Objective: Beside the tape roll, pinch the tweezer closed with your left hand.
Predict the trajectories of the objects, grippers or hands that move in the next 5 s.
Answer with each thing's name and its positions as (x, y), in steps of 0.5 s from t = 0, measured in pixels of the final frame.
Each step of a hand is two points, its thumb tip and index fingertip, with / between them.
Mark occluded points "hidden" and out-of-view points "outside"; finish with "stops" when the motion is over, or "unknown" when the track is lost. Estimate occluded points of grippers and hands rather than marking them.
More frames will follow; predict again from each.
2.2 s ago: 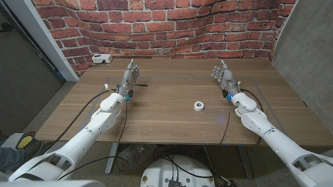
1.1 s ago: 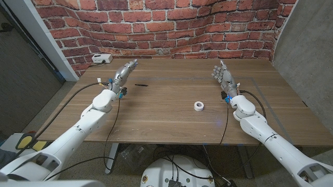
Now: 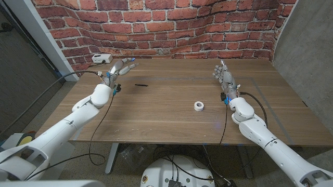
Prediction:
left robot hand: (138, 64)/(134, 59) (136, 67)/(133, 59) (135, 69)/(133, 60) (133, 72)/(132, 62) (130, 74)/(132, 66) (129, 76)/(131, 69) (129, 78)/(131, 72) (131, 80)/(134, 75) (135, 83)/(138, 78) (138, 85)/(141, 80) (140, 86)/(143, 82)
right robot hand: (222, 60)/(216, 66) (219, 61)/(214, 68) (219, 62)/(214, 68) (217, 63)/(213, 70) (216, 63)/(212, 69) stops

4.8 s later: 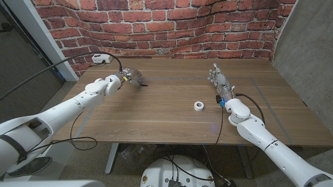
robot's left hand: (141, 83) (142, 85) (143, 86) (142, 88) (142, 90) (143, 90) (144, 90) (145, 88) (145, 87) (145, 86) (145, 84)

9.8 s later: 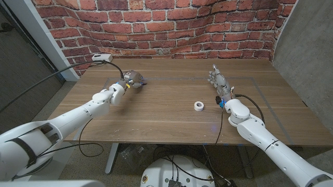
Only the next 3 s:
left robot hand: (141, 85)/(143, 83) (141, 83)/(143, 79) (141, 80)/(142, 74) (144, 75)/(143, 68) (147, 68)/(144, 62) (147, 61)/(145, 58) (146, 57)/(145, 54)
right robot hand: (214, 65)/(210, 72) (215, 65)/(210, 72) (215, 65)/(210, 72) (215, 65)/(211, 72) (216, 62)/(211, 69) (217, 58)/(212, 65) (218, 54)/(212, 62)

